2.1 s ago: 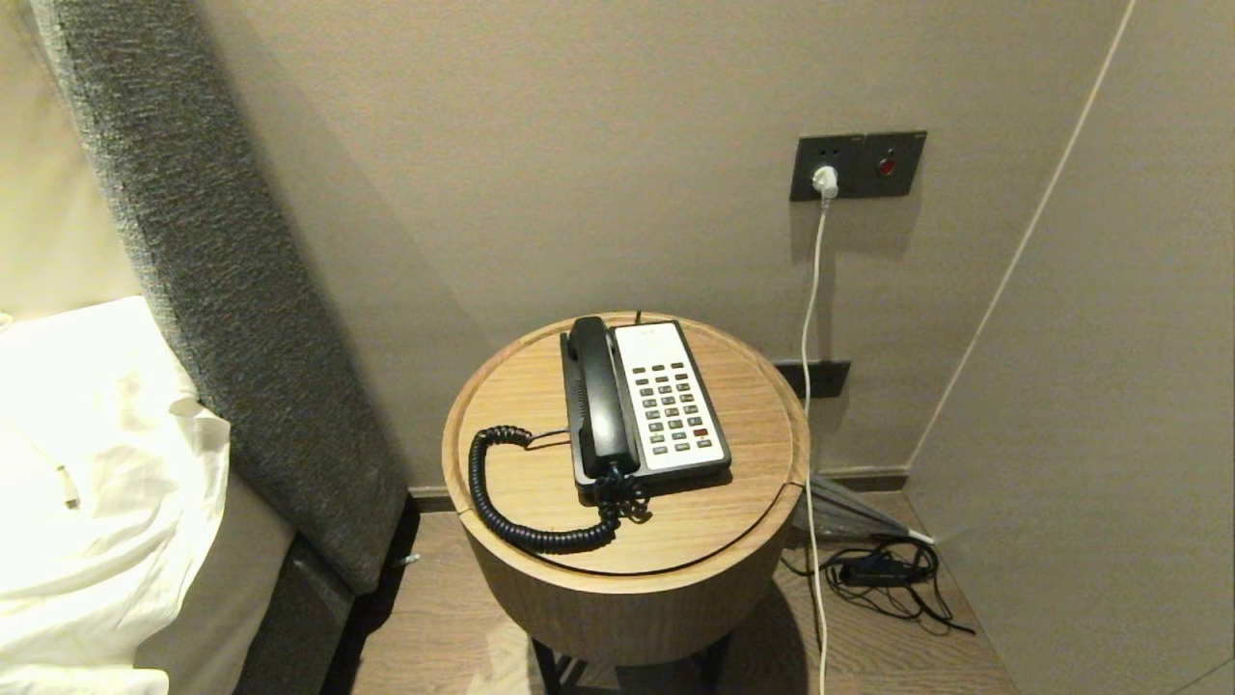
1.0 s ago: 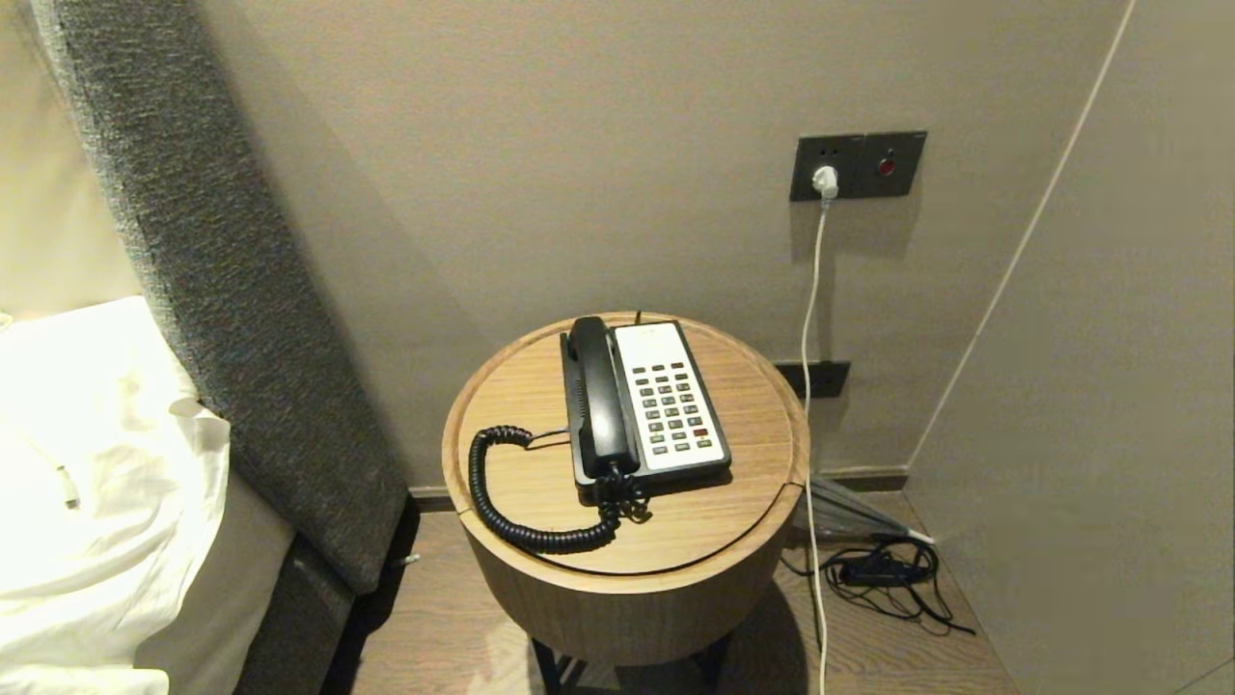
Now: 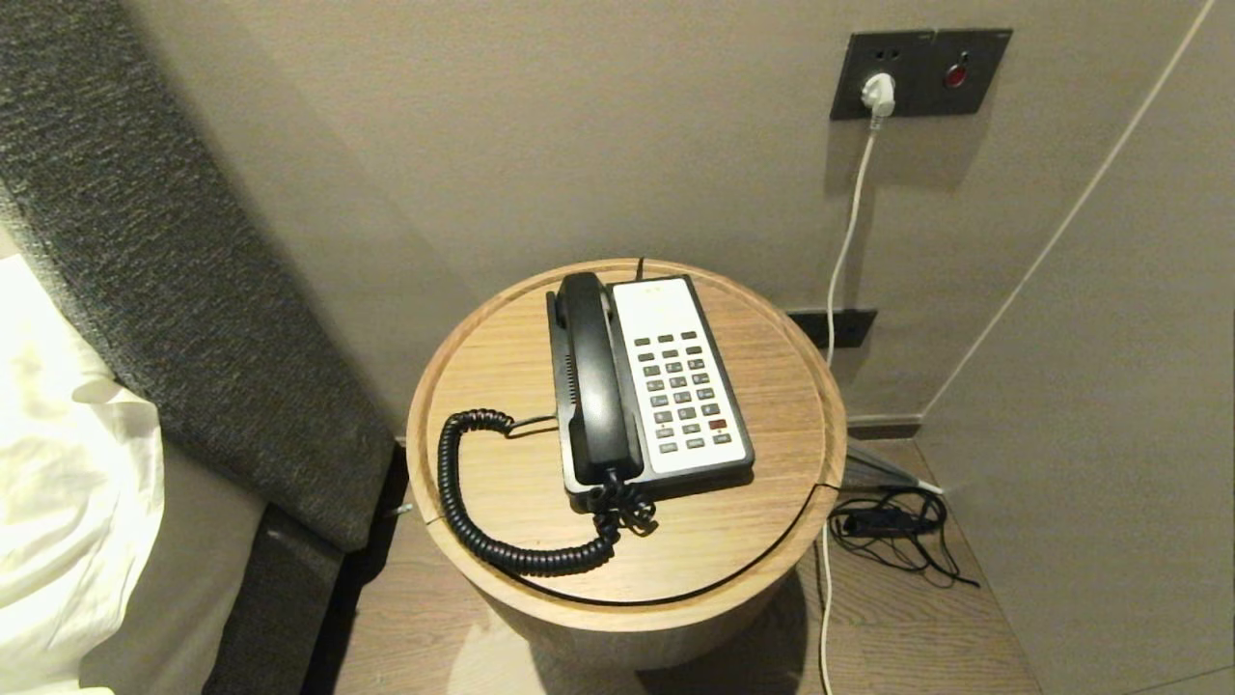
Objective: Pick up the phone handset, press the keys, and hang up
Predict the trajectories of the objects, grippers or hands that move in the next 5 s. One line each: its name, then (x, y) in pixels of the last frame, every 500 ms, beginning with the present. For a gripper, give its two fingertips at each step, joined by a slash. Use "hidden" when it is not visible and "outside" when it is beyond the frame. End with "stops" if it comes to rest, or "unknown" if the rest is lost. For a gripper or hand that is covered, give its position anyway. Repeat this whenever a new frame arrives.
robot's left gripper: outside outside outside outside outside (200, 291)/(204, 291) (306, 274)/(311, 274) (477, 284)/(482, 285) (570, 316)/(578, 319) (539, 299)/(621, 332) (517, 295)/(631, 337)

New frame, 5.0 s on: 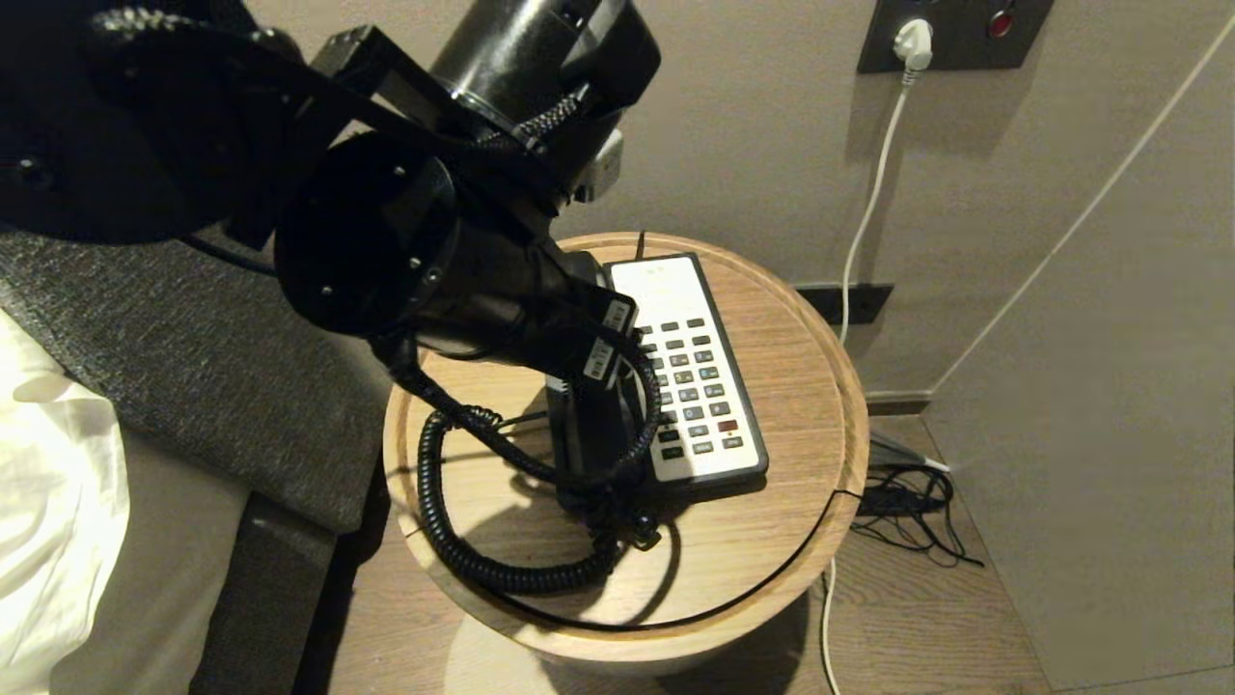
black phone handset: (594, 373) (594, 373) (594, 373) (594, 373) (594, 373) (591, 369) (581, 357) (551, 338) (479, 343) (368, 375) (320, 394)
robot's left gripper: (517, 295)/(631, 337) (516, 302)/(652, 325) (499, 321)/(637, 338) (517, 318)/(651, 325) (537, 323)/(645, 328) (566, 317)/(618, 319) (560, 301)/(615, 301) (531, 277)/(592, 276) (443, 267)/(511, 263) (319, 299)/(393, 295) (292, 322)/(366, 318)

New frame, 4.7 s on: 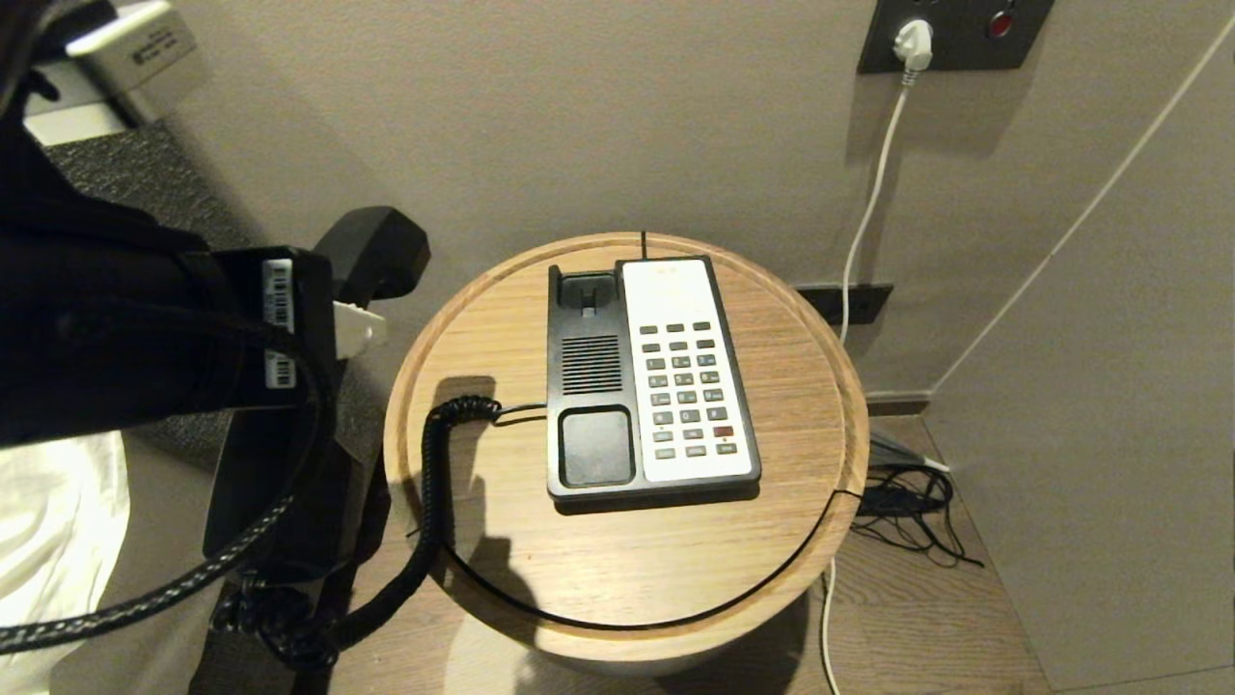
black phone handset: (316, 390) (322, 397) (324, 388) (309, 380) (291, 378) (248, 415) (189, 448) (201, 436) (211, 427) stops
robot's left gripper: (291, 307)/(366, 303) (297, 312)/(370, 309) (296, 305)/(370, 300) (285, 301)/(358, 295) (260, 293)/(333, 286) (209, 340)/(283, 335) (153, 362)/(228, 353) (168, 348)/(242, 340) (180, 345)/(254, 338) stops
robot's right gripper: outside outside outside (967, 251)/(969, 253) (736, 270)/(738, 270) (676, 306)/(679, 306) (663, 337)/(666, 337) (651, 347)/(653, 347) (641, 350)/(644, 351) (647, 362)/(649, 363) (651, 358)/(653, 358)

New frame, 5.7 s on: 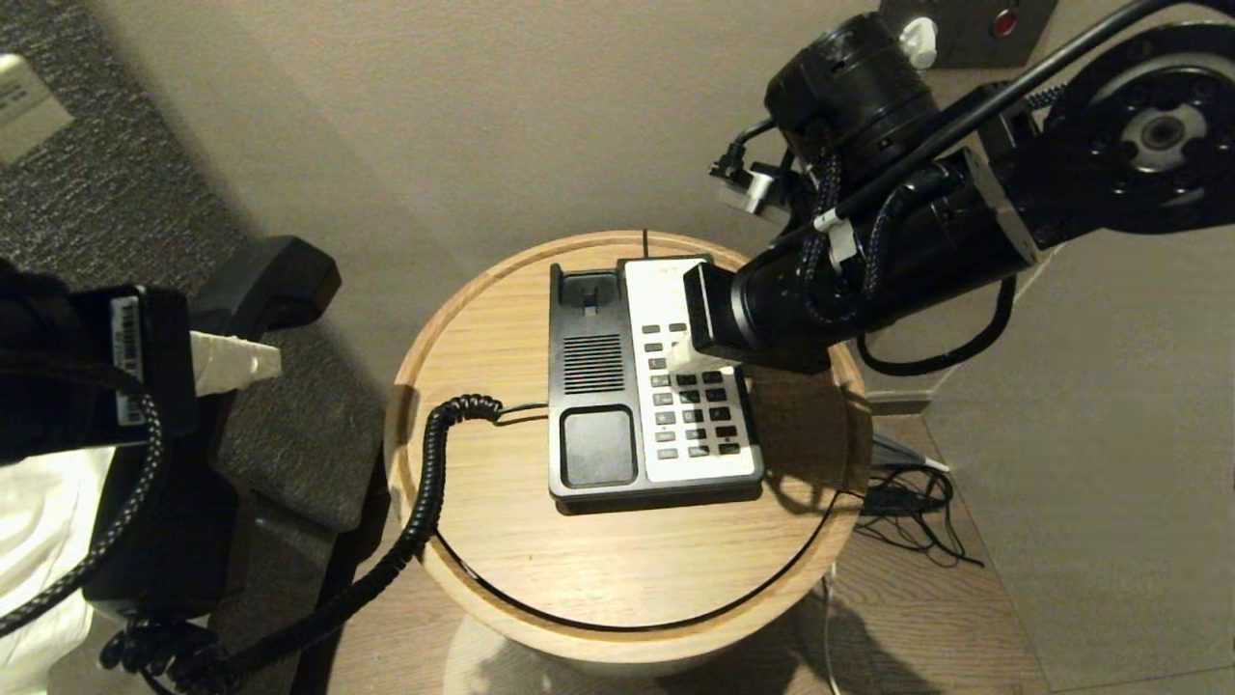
robot's right gripper: (664, 363)/(667, 363) (671, 367)/(674, 368) (679, 378)/(681, 378) (684, 365)/(687, 365) (686, 371)/(688, 371) (684, 385)/(687, 385) (680, 393)/(683, 393) (683, 390)/(686, 391) (689, 380)/(692, 380) (705, 377)/(707, 377) (708, 384)/(710, 384)

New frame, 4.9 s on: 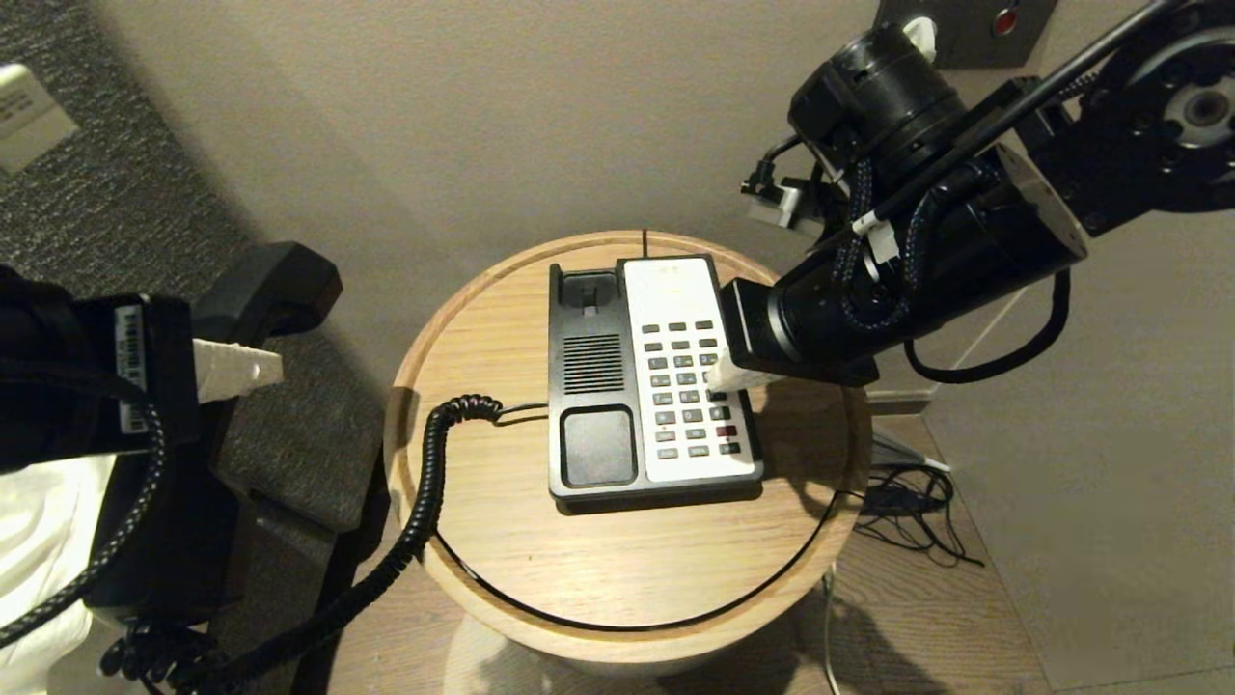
black phone handset: (214, 429) (214, 430) (214, 431) (217, 432) (221, 439) (226, 447) stops
robot's right gripper: (707, 382)/(709, 382) (708, 388)/(711, 388) (707, 394)/(710, 394) (704, 392)/(707, 392) (712, 400)/(714, 400) (728, 424)/(731, 424) (722, 439)/(724, 439) (714, 450)/(717, 450) (716, 455)/(719, 455) (716, 443)/(719, 443) (712, 445)/(715, 444)

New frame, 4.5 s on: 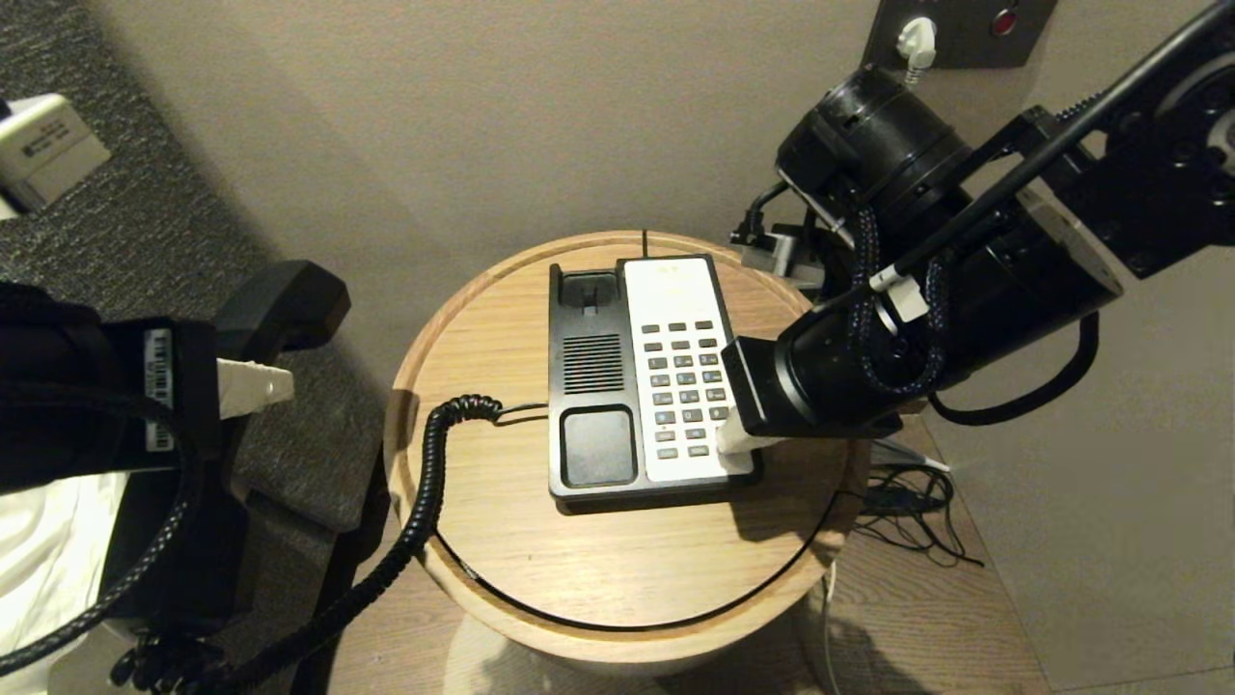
black phone handset: (230, 446) (230, 446) (230, 446) (227, 449) (233, 442) (280, 401) (399, 359) (501, 351) (554, 361) (578, 375) (583, 376)
robot's left gripper: (198, 363)/(271, 357) (198, 362)/(270, 357) (199, 363)/(272, 358) (194, 366)/(267, 360) (203, 360)/(275, 354) (248, 318)/(318, 311) (366, 273)/(434, 266) (467, 292)/(534, 291) (543, 298)/(604, 301) (550, 313)/(607, 318) (559, 310)/(614, 314)
robot's right gripper: (715, 443)/(718, 443) (712, 445)/(715, 444) (718, 444)/(721, 444) (723, 427)/(726, 427) (747, 397)/(749, 397) (919, 268)/(921, 269) outside outside stops

